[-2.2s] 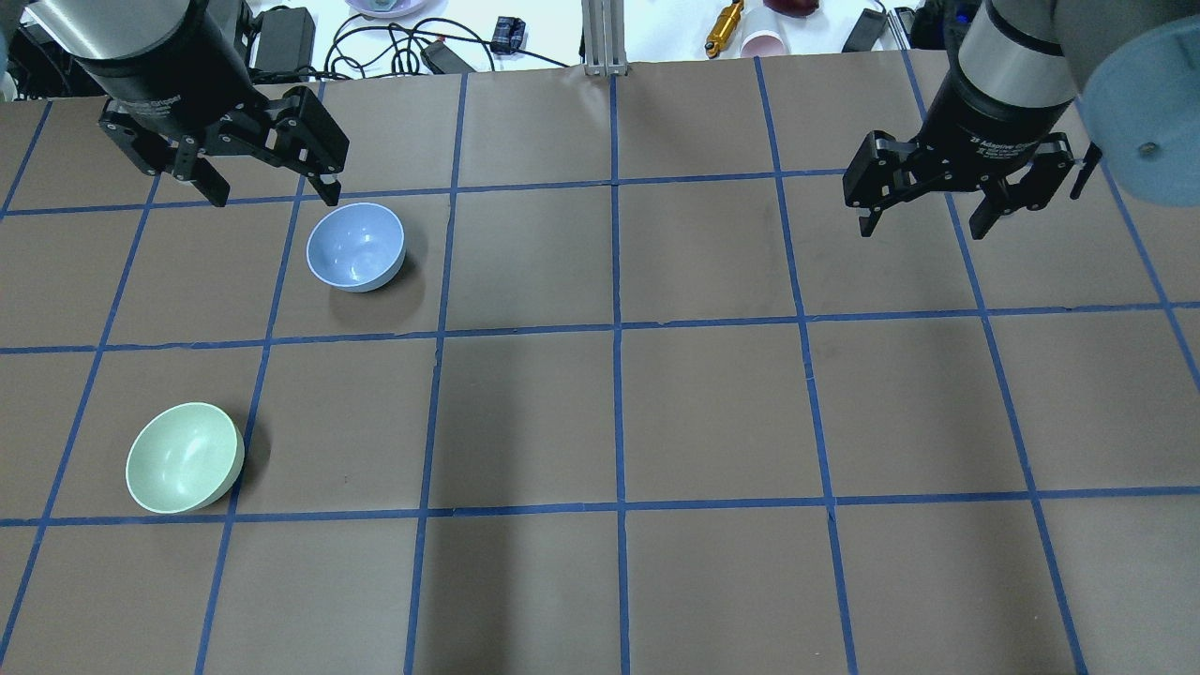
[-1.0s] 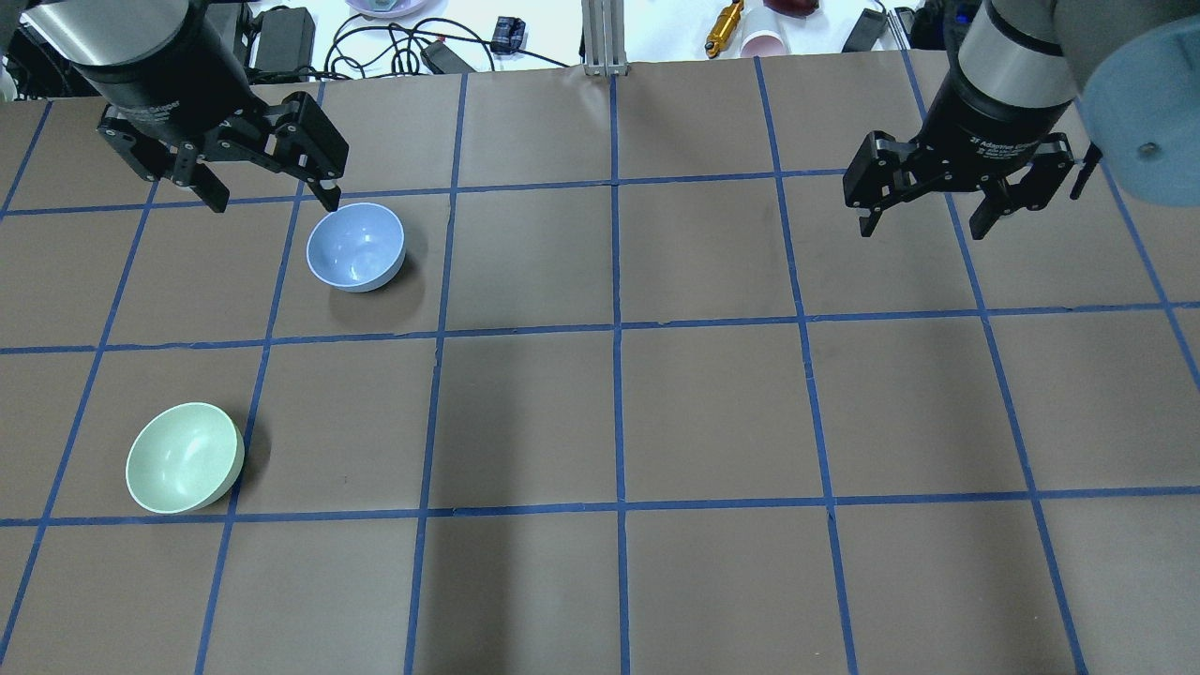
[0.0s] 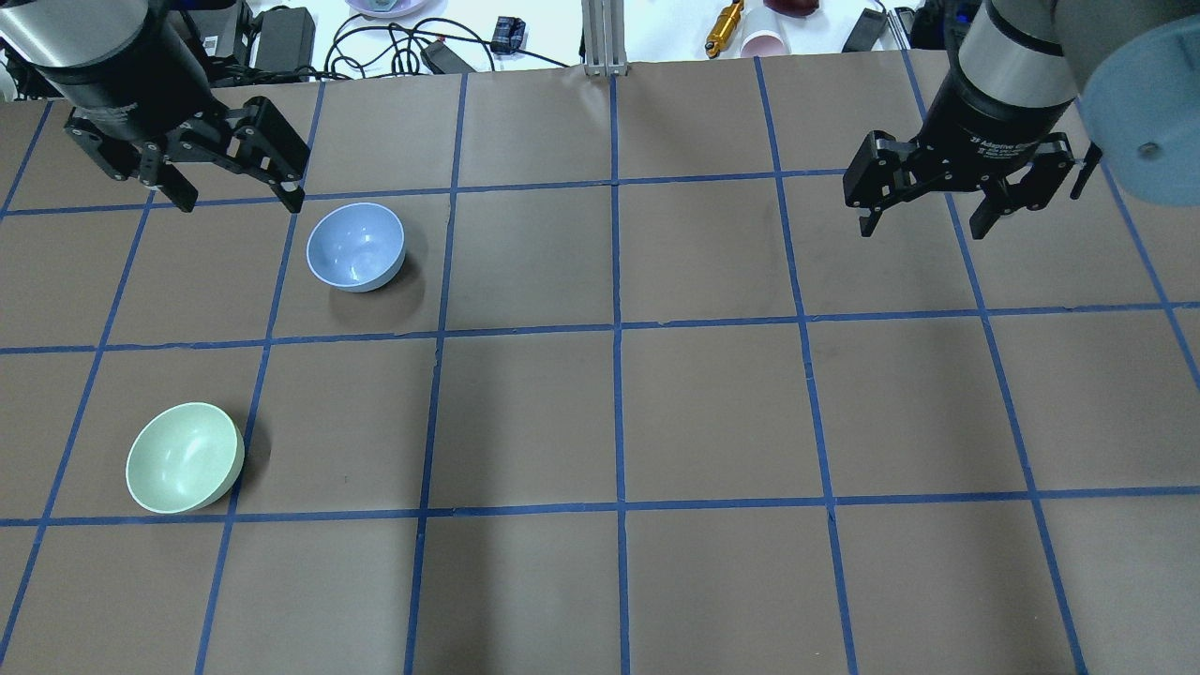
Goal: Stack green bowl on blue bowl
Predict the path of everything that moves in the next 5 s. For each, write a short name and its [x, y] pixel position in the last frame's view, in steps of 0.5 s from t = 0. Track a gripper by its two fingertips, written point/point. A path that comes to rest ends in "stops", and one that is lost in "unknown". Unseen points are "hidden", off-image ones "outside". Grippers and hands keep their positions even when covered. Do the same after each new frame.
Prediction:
robot's left gripper: [198, 205]/[296, 205] [120, 262]/[204, 260] [83, 323]/[157, 325] [81, 380]/[149, 382] [103, 430]/[164, 432] [128, 456]/[187, 457] [137, 465]/[194, 465] [143, 468]/[197, 468] [167, 472]/[188, 472] stops

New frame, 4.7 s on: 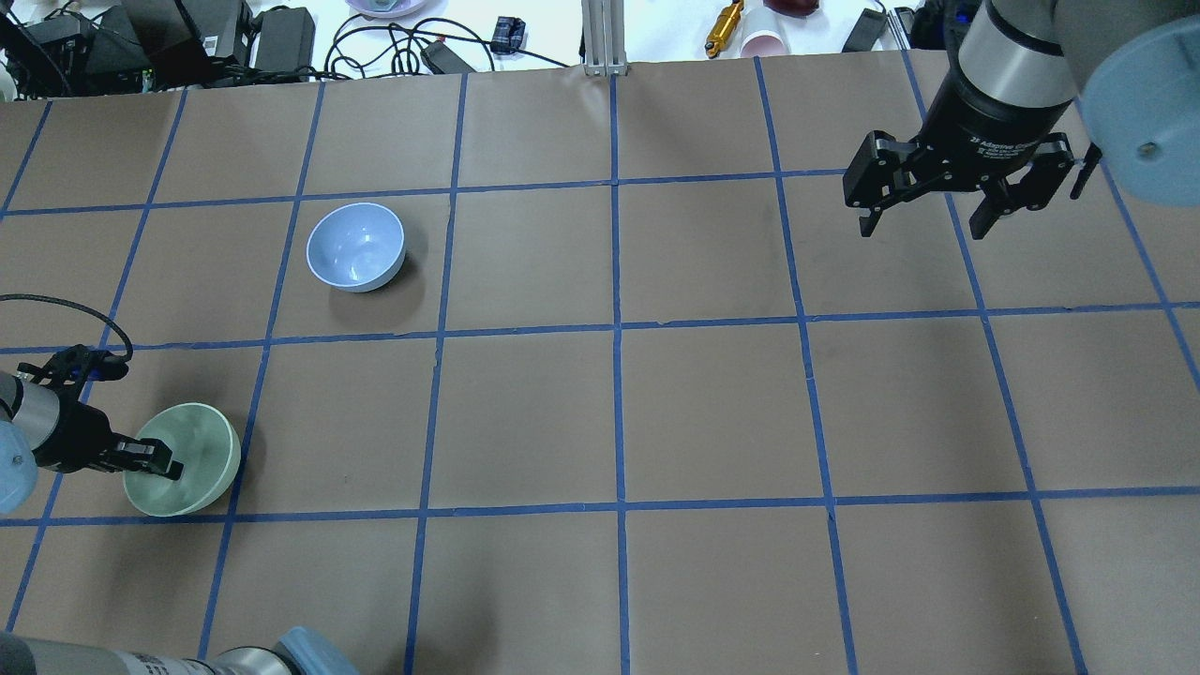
green bowl: [180, 459] [183, 457] [178, 441] [155, 398] [143, 354] [197, 298] [250, 242] [283, 220] [306, 216] [329, 212] [337, 207]
robot's left gripper: [169, 471]/[181, 471] [165, 470]/[176, 470] [156, 455]/[161, 455] [132, 427]/[136, 427] [113, 362]/[117, 362] [159, 300]/[163, 299] [224, 255]/[228, 253] [272, 236]/[276, 235] [289, 234]/[292, 232] [306, 231]/[310, 230] [312, 224]/[316, 222]

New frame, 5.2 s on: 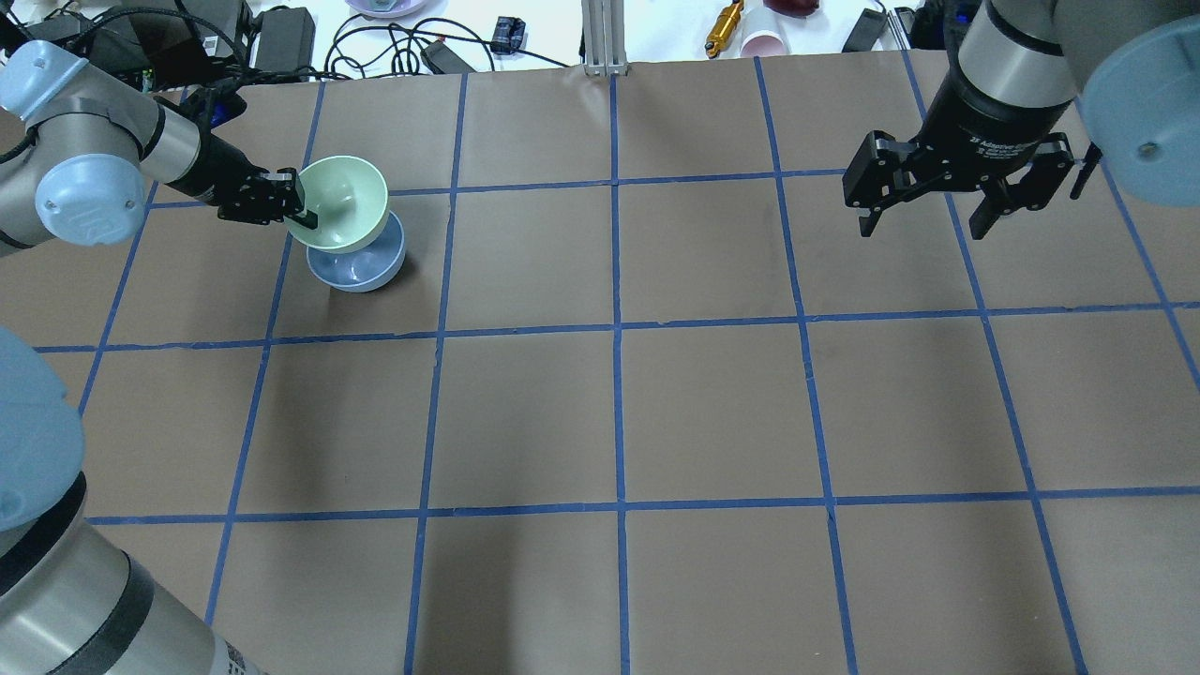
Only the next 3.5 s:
green bowl: [337, 204] [349, 228] stops
robot's left gripper: [312, 223]/[315, 221] [311, 228]/[319, 225] [280, 227]/[322, 210] [248, 209]/[312, 197] [256, 192]/[337, 184] [245, 197]/[342, 197] [226, 210]/[327, 209] [222, 215]/[325, 214]

